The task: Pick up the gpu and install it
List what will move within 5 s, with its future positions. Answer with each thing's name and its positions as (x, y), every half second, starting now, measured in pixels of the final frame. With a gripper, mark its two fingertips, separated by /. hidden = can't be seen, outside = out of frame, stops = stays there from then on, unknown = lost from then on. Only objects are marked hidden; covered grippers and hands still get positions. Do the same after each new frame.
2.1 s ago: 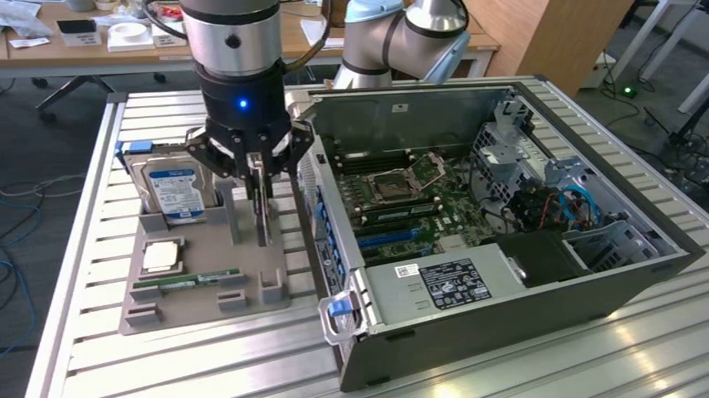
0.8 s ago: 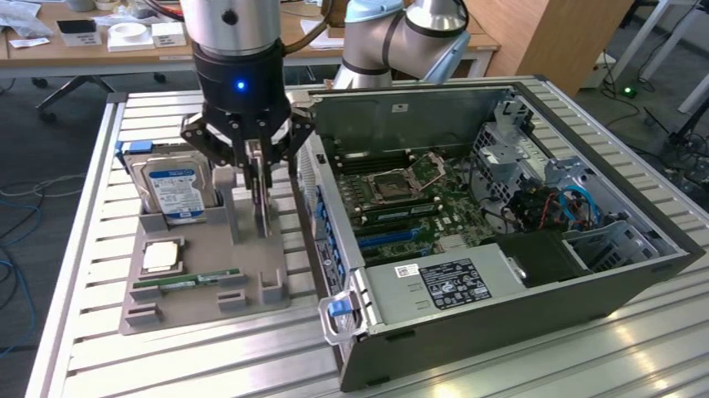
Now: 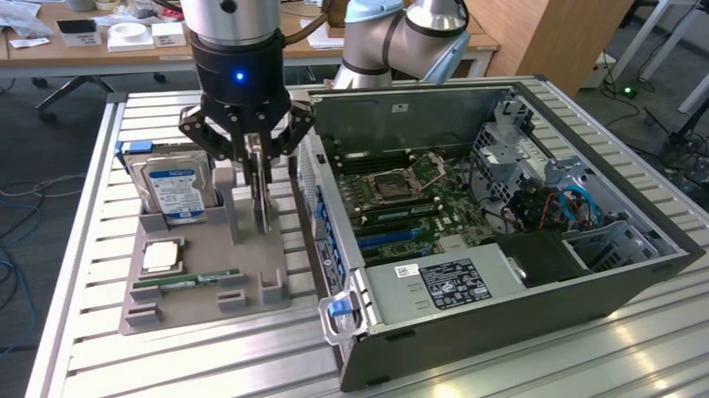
graphics card: (258, 182) (258, 179) (257, 175) (257, 171) (257, 167) (256, 163) (255, 159) (255, 155) (254, 147) (254, 139) (253, 130)
gripper: (266, 180)/(251, 181) (265, 175)/(250, 176) (265, 171)/(250, 172) (265, 169)/(250, 170) (264, 167)/(249, 168) (264, 164)/(249, 165) (264, 161)/(248, 162) (263, 155)/(248, 156) (263, 148)/(247, 149) (262, 139)/(246, 140) (261, 133)/(245, 134)

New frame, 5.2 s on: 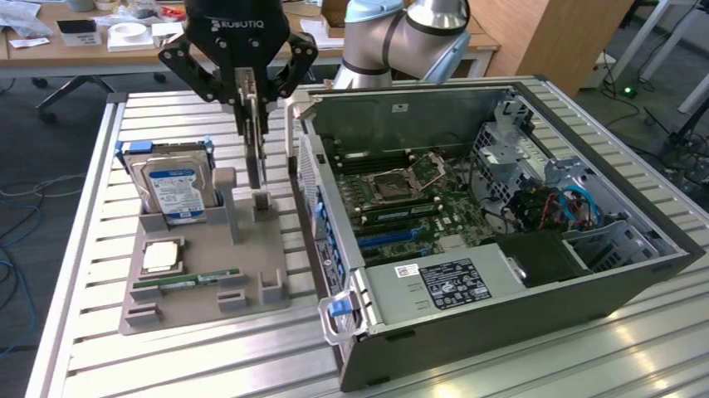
graphics card: (253, 127) (252, 124) (252, 120) (251, 118) (251, 115) (250, 114) (250, 113) (253, 113) (257, 113) (260, 112) (263, 112)
gripper: (261, 131)/(245, 132) (261, 127)/(244, 128) (260, 123)/(244, 124) (260, 122)/(243, 123) (260, 120)/(243, 121) (260, 119)/(243, 119) (260, 118)/(243, 119) (262, 118)/(245, 119) (266, 118)/(249, 118) (269, 117)/(252, 118) (272, 117)/(255, 118)

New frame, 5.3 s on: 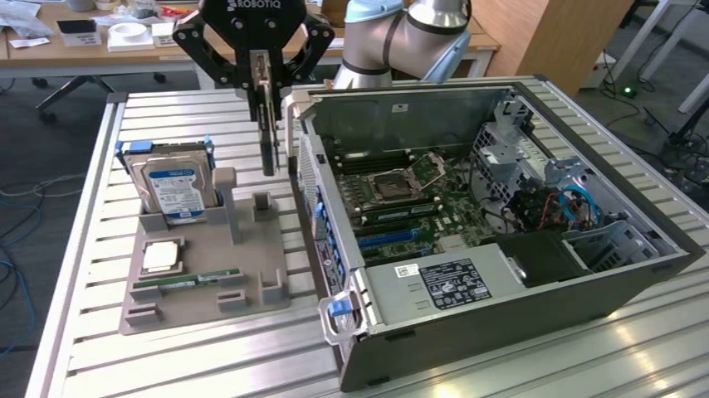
graphics card: (265, 112) (269, 111) (275, 111) (280, 111) (286, 110) (291, 110) (296, 110) (301, 109) (307, 108) (313, 107) (320, 107)
gripper: (273, 117)/(257, 118) (278, 117)/(261, 117) (281, 116)/(264, 117) (286, 116)/(269, 117) (292, 115)/(276, 116) (297, 115)/(280, 116) (301, 115)/(284, 115) (306, 114)/(290, 115) (312, 114)/(296, 114) (318, 113)/(302, 114) (322, 113)/(306, 113)

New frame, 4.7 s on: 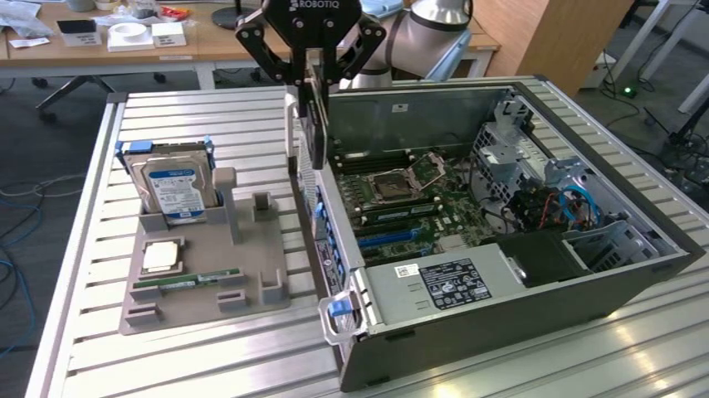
graphics card: (316, 107) (323, 107) (331, 106) (338, 106) (345, 105) (355, 104) (365, 104) (376, 103) (386, 102) (397, 101) (409, 99)
gripper: (320, 113)/(304, 114) (324, 113)/(308, 113) (329, 112)/(314, 113) (336, 111)/(320, 112) (348, 110)/(333, 111) (357, 109)/(342, 110) (368, 108)/(353, 108) (377, 107)/(362, 107) (386, 105)/(372, 106) (396, 104)/(382, 105) (407, 103)/(393, 104)

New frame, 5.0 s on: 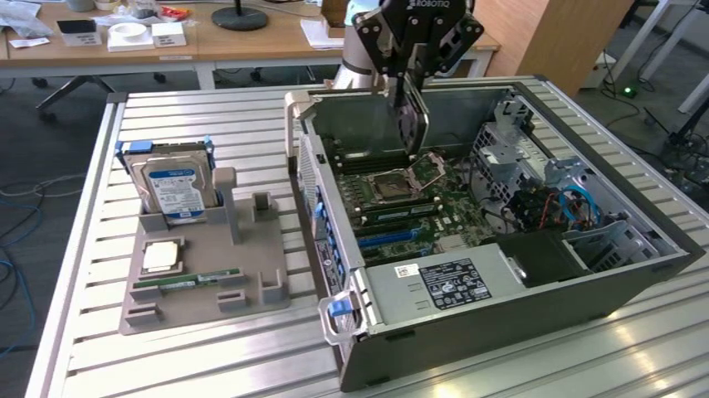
graphics card: (409, 99) (418, 99) (426, 98) (435, 97) (446, 97) (456, 96) (466, 95) (475, 94) (484, 93) (493, 92) (501, 92)
gripper: (407, 103)/(393, 104) (417, 102)/(404, 103) (427, 101)/(414, 102) (435, 101)/(422, 101) (443, 100)/(430, 100) (455, 99)/(442, 99) (467, 98)/(455, 98) (477, 97)/(465, 98) (488, 96)/(476, 97) (498, 96)/(486, 96) (508, 95)/(496, 96)

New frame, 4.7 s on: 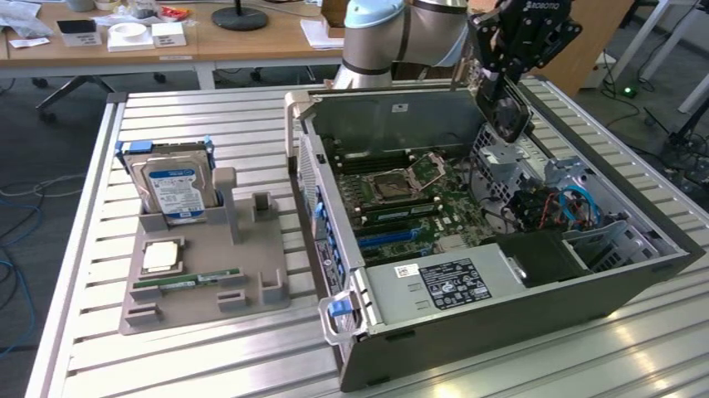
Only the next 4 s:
graphics card: (496, 92) (504, 91) (511, 91) stops
gripper: (502, 96)/(490, 96) (511, 95)/(500, 95) (518, 94)/(507, 95) stops

